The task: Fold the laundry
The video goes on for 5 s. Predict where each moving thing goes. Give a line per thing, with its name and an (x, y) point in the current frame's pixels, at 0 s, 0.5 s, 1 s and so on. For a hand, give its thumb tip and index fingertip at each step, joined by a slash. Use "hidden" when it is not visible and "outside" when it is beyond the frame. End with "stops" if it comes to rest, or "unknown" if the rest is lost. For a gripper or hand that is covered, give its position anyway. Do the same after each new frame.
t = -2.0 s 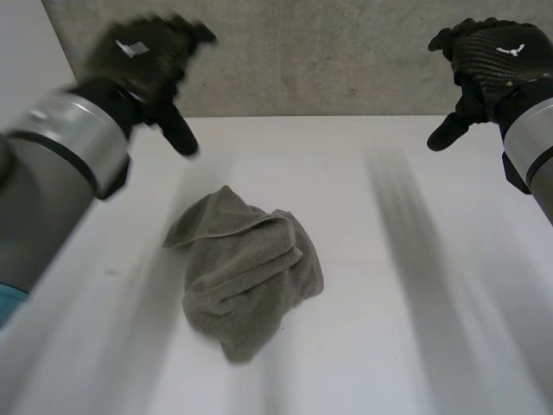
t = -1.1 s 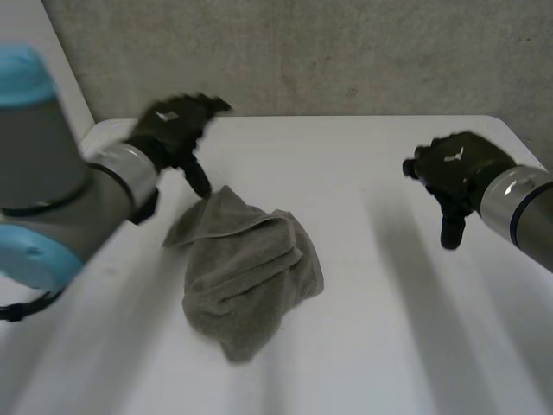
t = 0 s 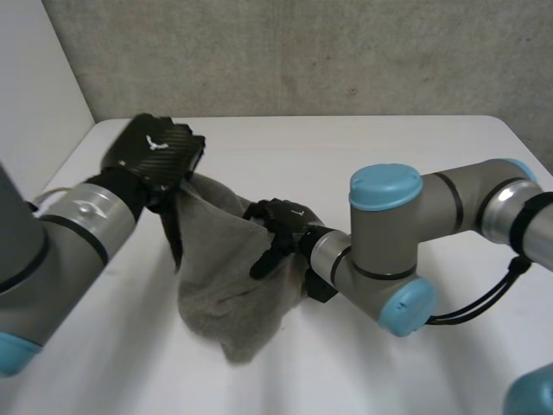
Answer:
gray towel: (239, 262) (236, 106) (266, 184) (297, 232) (298, 222) (290, 207) (289, 149) (288, 130) (287, 179) (290, 229) (293, 238)
left hand: (183, 185)/(198, 156) (128, 64)/(137, 40) (170, 203)/(182, 177) (194, 227)/(211, 198) (187, 202)/(203, 176) (176, 189)/(189, 168) (158, 123)/(168, 98) (156, 130)/(164, 110) (161, 212)/(171, 198) (148, 268)/(161, 253) (131, 259)/(143, 243)
right hand: (254, 275)/(245, 217) (337, 93)/(324, 64) (372, 240)/(345, 189) (393, 320)/(371, 258) (428, 263)/(412, 216) (468, 183)/(453, 155) (476, 78)/(466, 54) (452, 99)/(441, 77) (437, 208)/(422, 184) (455, 263)/(438, 240) (462, 261)/(446, 241)

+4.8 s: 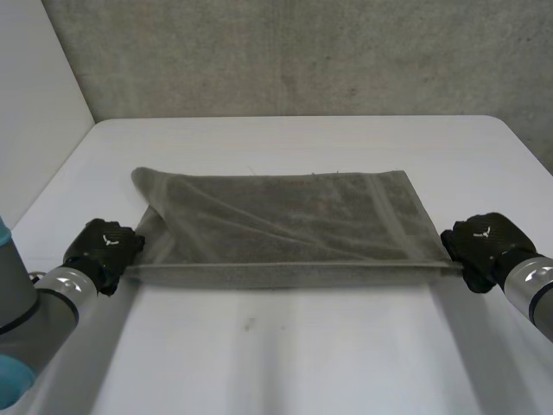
gray towel: (290, 230) (300, 254) (305, 252) (307, 247) (308, 248) (321, 248) (357, 258) (372, 262) (372, 262) (372, 262) (364, 258)
left hand: (126, 267)/(139, 250) (142, 241)/(152, 228) (161, 205)/(173, 188) (154, 206)/(176, 151) (146, 228)/(162, 144) (140, 233)/(154, 149) stops
right hand: (463, 268)/(447, 246) (459, 246)/(444, 230) (454, 221)/(441, 197) (460, 235)/(441, 181) (467, 302)/(450, 252) (500, 281)/(485, 251) (397, 217)/(377, 190) (314, 214)/(293, 183) (394, 227)/(390, 186) (468, 230)/(474, 195) (452, 187)/(453, 167)

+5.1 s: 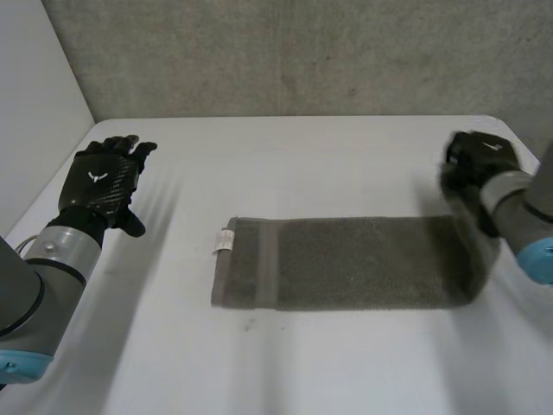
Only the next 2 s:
gray towel: (363, 257) (309, 262) stops
left hand: (141, 233)/(155, 145) (141, 233)/(155, 145) (145, 238)/(162, 151) (231, 245)/(261, 157) (268, 269)/(289, 194)
right hand: (448, 179)/(449, 161) (232, 269)/(218, 246) (251, 309)/(220, 233) (385, 324)/(362, 252) (408, 291)/(397, 264)

